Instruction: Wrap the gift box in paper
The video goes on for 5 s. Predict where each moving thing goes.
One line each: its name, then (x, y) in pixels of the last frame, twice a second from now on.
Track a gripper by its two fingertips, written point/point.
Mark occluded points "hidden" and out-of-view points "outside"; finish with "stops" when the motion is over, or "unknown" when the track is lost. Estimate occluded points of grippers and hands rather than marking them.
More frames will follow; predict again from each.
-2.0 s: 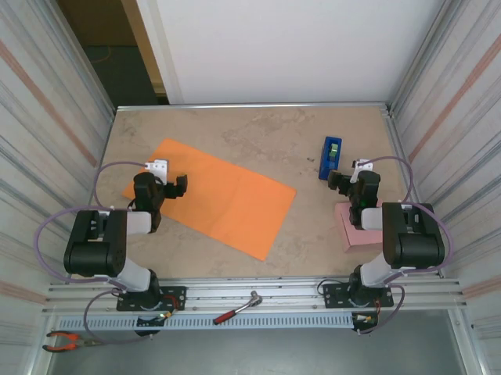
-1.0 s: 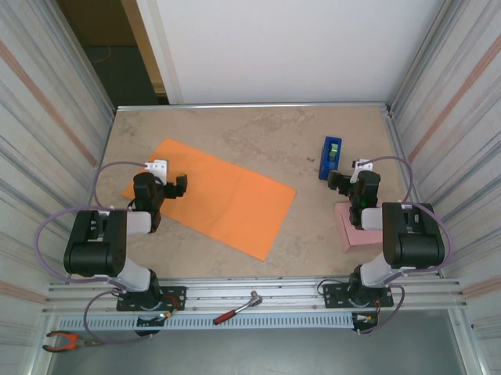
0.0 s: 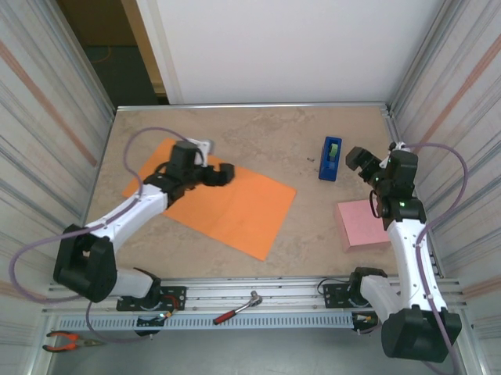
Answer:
orange wrapping paper: (213, 197) (214, 196) (216, 190) (217, 183) stops
pink gift box: (365, 225) (365, 225) (365, 225) (365, 225) (354, 222) (337, 218) (335, 216) (333, 214) (325, 207) (290, 182) (242, 169)
robot's left gripper: (207, 167)/(231, 170) (256, 200)/(277, 202) (269, 190)/(289, 190) (268, 169)/(287, 167) (266, 160)/(284, 159) (269, 198)/(286, 195) (296, 207)/(311, 207) (308, 215)/(321, 215) (306, 210)/(315, 209) (269, 183)/(278, 180) (216, 174)/(224, 168)
robot's right gripper: (355, 152)/(377, 168) (362, 178)/(381, 199) (379, 191)/(395, 216) (385, 200)/(400, 225) (371, 204)/(387, 228) (343, 202)/(362, 222) (341, 209)/(360, 228) (340, 210)/(356, 227) (338, 208)/(349, 218) (302, 181)/(314, 188) (246, 164)/(258, 169)

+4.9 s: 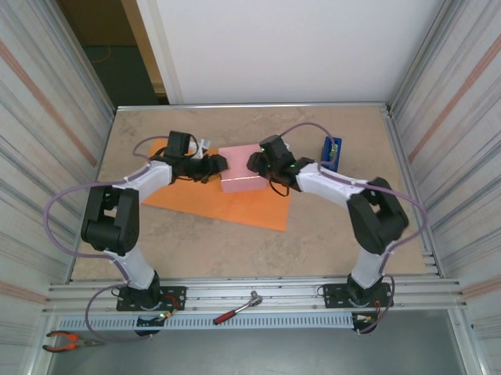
orange wrapping paper: (217, 183) (215, 183) (214, 183) (213, 184) (213, 184) (213, 184) (220, 188) (224, 191) (227, 192) stops
pink gift box: (243, 168) (240, 172) (237, 176) (235, 180) (235, 180) (235, 180) (243, 181) (249, 182) (253, 183) (254, 184) (245, 180)
robot's left gripper: (222, 173)/(230, 168) (206, 173)/(215, 166) (196, 167)/(207, 159) (192, 167)/(204, 159) (191, 170)/(205, 161) (196, 170)/(209, 163) (197, 173)/(211, 166) (197, 182)/(211, 175) (216, 191)/(231, 184) (232, 187)/(243, 182) (226, 184)/(236, 179)
robot's right gripper: (252, 163)/(265, 169) (231, 172)/(253, 181) (254, 185)/(273, 195) (255, 186)/(271, 195) (262, 184)/(274, 191) (269, 191)/(271, 192) (279, 200)/(280, 201) (293, 195)/(295, 196) (270, 173)/(288, 182) (267, 181)/(279, 187) (259, 180)/(268, 184)

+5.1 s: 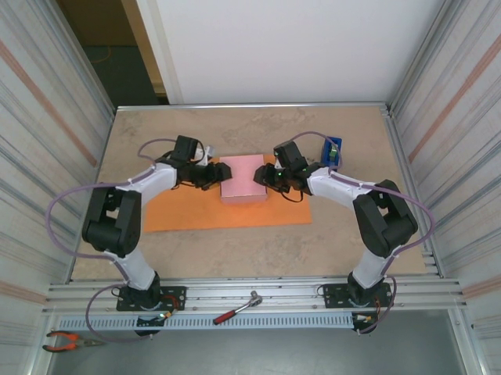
pink gift box: (243, 179) (229, 187) (231, 189) (232, 189) (233, 189) (235, 188) (234, 186) stops
robot's left gripper: (222, 182)/(233, 177) (208, 192)/(219, 185) (202, 188)/(214, 180) (204, 184)/(217, 176) (213, 177)/(226, 170) (207, 187)/(219, 179) (211, 192)/(220, 186) (211, 189)/(220, 183) (210, 189)/(220, 183) (210, 192)/(220, 186) (210, 193)/(219, 187)
robot's right gripper: (256, 178)/(264, 182) (241, 184)/(251, 188) (245, 177)/(269, 185) (253, 182)/(274, 194) (247, 184)/(264, 193) (246, 182)/(262, 190) (245, 183)/(256, 188) stops

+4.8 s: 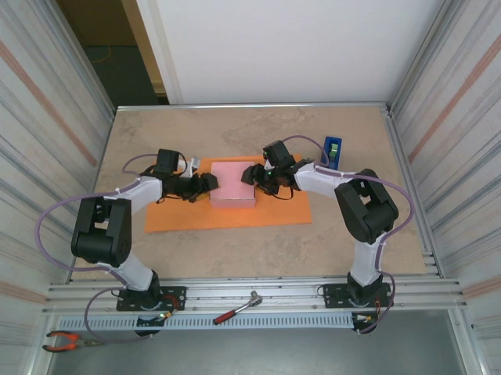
orange wrapping paper: (229, 192) (229, 192) (229, 192) (229, 192) (229, 192) (228, 192) (227, 191) (224, 191) (224, 191) (227, 191) (215, 190)
robot's left gripper: (210, 192)/(219, 186) (210, 195)/(219, 189) (204, 192)/(215, 184) (194, 186)/(206, 177) (197, 188)/(209, 179) (198, 188)/(210, 179) (200, 186)/(212, 178) (201, 187)/(214, 178) (201, 187)/(214, 178) (201, 186)/(214, 177) (208, 180)/(220, 172)
robot's right gripper: (244, 180)/(255, 186) (244, 179)/(254, 185) (249, 176)/(265, 185) (289, 202)/(307, 212) (292, 213)/(311, 221) (294, 215)/(310, 221) (288, 208)/(304, 215) (280, 195)/(294, 203) (277, 190)/(292, 199) (286, 199)/(297, 205) (262, 194)/(262, 194)

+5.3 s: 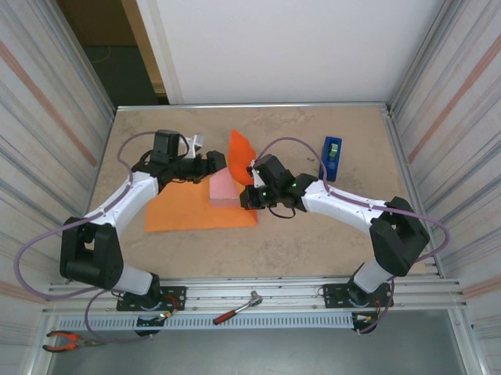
orange wrapping paper: (207, 190) (206, 190) (205, 190) (203, 189) (203, 191) (202, 191) (205, 191) (219, 194) stops
robot's left gripper: (216, 171)/(228, 164) (224, 176)/(237, 169) (230, 173)/(231, 173) (219, 181)/(220, 180) (214, 181)/(217, 180) (202, 178)/(216, 170) (209, 181)/(222, 176) (216, 187)/(226, 183) (213, 187)/(228, 182) (214, 186)/(229, 180) (217, 184)/(228, 180)
robot's right gripper: (241, 201)/(242, 201) (240, 204)/(240, 204) (236, 202)/(247, 201) (239, 181)/(249, 183) (234, 188)/(240, 189) (234, 188)/(239, 189) (234, 187)/(240, 188) (242, 180)/(248, 182) (241, 186)/(246, 187) (234, 186)/(240, 187) (232, 185)/(237, 187)

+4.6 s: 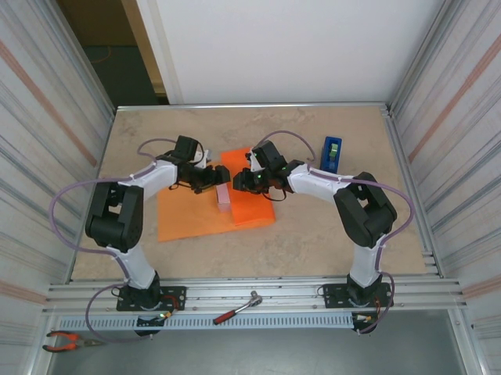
robot's left gripper: (214, 186)/(229, 180) (217, 184)/(227, 180) (218, 182)/(226, 179) (209, 183)/(223, 176) (220, 186)/(232, 182) (226, 186)/(234, 182) (226, 189)/(233, 186) (222, 183)/(235, 177) (221, 190)/(235, 185) (225, 190)/(234, 187) (226, 190)/(234, 187)
robot's right gripper: (233, 186)/(239, 187) (233, 185)/(238, 187) (239, 184)/(244, 186) (238, 186)/(243, 187) (241, 187)/(246, 188) (244, 187)/(250, 189) (248, 184)/(254, 185) (249, 185)/(254, 186) (249, 185)/(254, 187) (250, 184)/(255, 186) (255, 164)/(255, 164)

